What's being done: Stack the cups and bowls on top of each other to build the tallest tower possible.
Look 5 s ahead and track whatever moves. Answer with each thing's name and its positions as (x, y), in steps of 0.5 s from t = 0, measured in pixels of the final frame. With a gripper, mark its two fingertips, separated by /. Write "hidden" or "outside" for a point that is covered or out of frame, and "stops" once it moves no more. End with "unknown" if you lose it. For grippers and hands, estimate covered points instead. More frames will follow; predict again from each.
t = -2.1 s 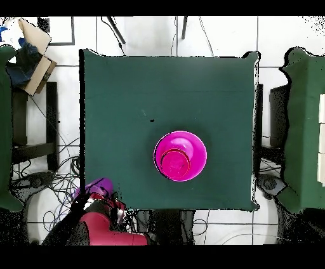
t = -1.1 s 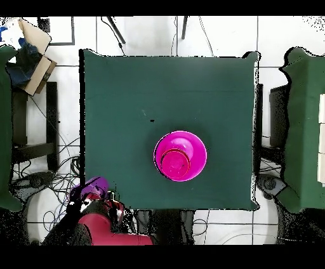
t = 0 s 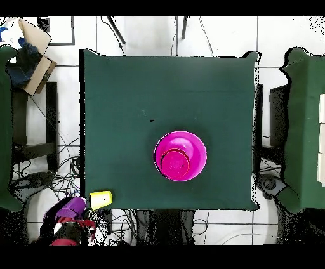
purple cup: (71, 210) (62, 219) (55, 227) (55, 230) (58, 233) (63, 234) (69, 234) (77, 237) (85, 240) (92, 243) (97, 246)
gripper: (84, 210)/(84, 210) (75, 219)/(75, 219) (67, 225)/(67, 225) (68, 229)/(68, 229) (71, 231)/(71, 231) (75, 233)/(75, 233) (80, 231)/(80, 231) (88, 236)/(88, 236) (95, 241)/(95, 241) (102, 244)/(102, 244) (104, 246)/(104, 246)

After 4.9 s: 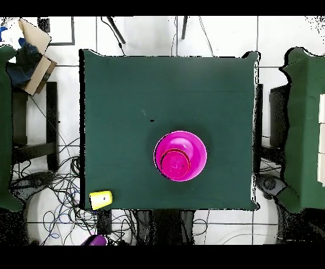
gripper: (104, 246)/(104, 246) (107, 249)/(107, 249) (111, 254)/(111, 254) (114, 259)/(114, 259) (115, 262)/(115, 262) (115, 260)/(115, 260) (115, 259)/(115, 259) (113, 257)/(113, 257) (109, 250)/(109, 250) (106, 246)/(106, 246) (104, 242)/(104, 242)

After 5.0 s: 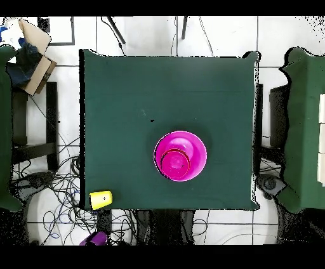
purple cup: (96, 241) (94, 239) (93, 238) (93, 235) (90, 232) (83, 230) (74, 225) (76, 223) (88, 229) (95, 231) (97, 231)
gripper: (104, 241)/(104, 241) (102, 240)/(102, 240) (101, 238)/(101, 238) (101, 235)/(101, 235) (98, 232)/(98, 232) (92, 230)/(92, 230) (80, 224)/(80, 224) (86, 221)/(86, 221) (98, 229)/(98, 229) (105, 232)/(105, 232) (106, 231)/(106, 231)

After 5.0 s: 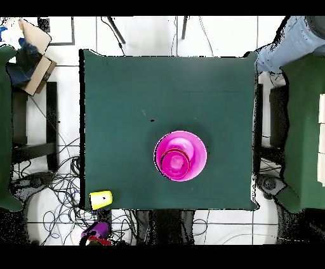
purple cup: (97, 231) (98, 231) (99, 228) (97, 220) (95, 216) (94, 216) (93, 217) (93, 215) (93, 209) (93, 204) (90, 198)
yellow cup: (101, 200) (101, 200) (101, 200) (101, 200) (101, 200) (101, 200) (101, 200) (100, 197) (100, 192) (100, 187) (100, 181)
gripper: (106, 232)/(106, 232) (107, 231)/(107, 231) (107, 229)/(107, 229) (105, 219)/(105, 219) (104, 216)/(104, 216) (103, 216)/(103, 216) (102, 217)/(102, 217) (99, 215)/(99, 215) (100, 210)/(100, 210) (101, 205)/(101, 205) (98, 199)/(98, 199)

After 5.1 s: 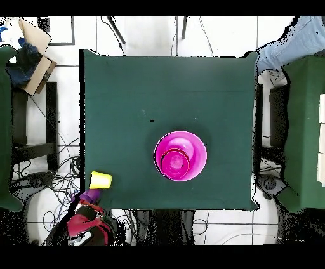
purple cup: (90, 196) (90, 191) (93, 187) (97, 181) (97, 177) (98, 178) (100, 179) (100, 180) (99, 186) (98, 185) (96, 183)
yellow cup: (101, 180) (102, 175) (104, 167) (109, 157) (115, 150) (116, 148) (114, 151) (109, 156) (107, 161) (108, 159) (109, 157)
gripper: (97, 197)/(97, 197) (98, 191)/(98, 191) (100, 189)/(100, 189) (104, 182)/(104, 182) (105, 178)/(105, 178) (107, 180)/(107, 180) (110, 179)/(110, 179) (109, 181)/(109, 181) (107, 188)/(107, 188) (106, 187)/(106, 187) (104, 182)/(104, 182)

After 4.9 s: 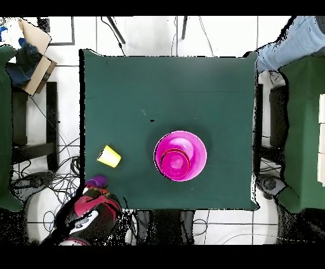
purple cup: (96, 183) (96, 180) (97, 176) (102, 168) (101, 160) (96, 155) (95, 148) (103, 145) (115, 150) (122, 159) (125, 166)
yellow cup: (109, 157) (110, 155) (110, 155) (112, 152) (120, 144) (126, 139) (135, 134) (150, 131) (160, 130) (162, 130) (159, 130)
gripper: (104, 182)/(104, 182) (105, 177)/(105, 177) (106, 175)/(106, 175) (113, 167)/(113, 167) (111, 158)/(111, 158) (105, 154)/(105, 154) (107, 145)/(107, 145) (117, 145)/(117, 145) (133, 152)/(133, 152) (134, 162)/(134, 162) (141, 166)/(141, 166)

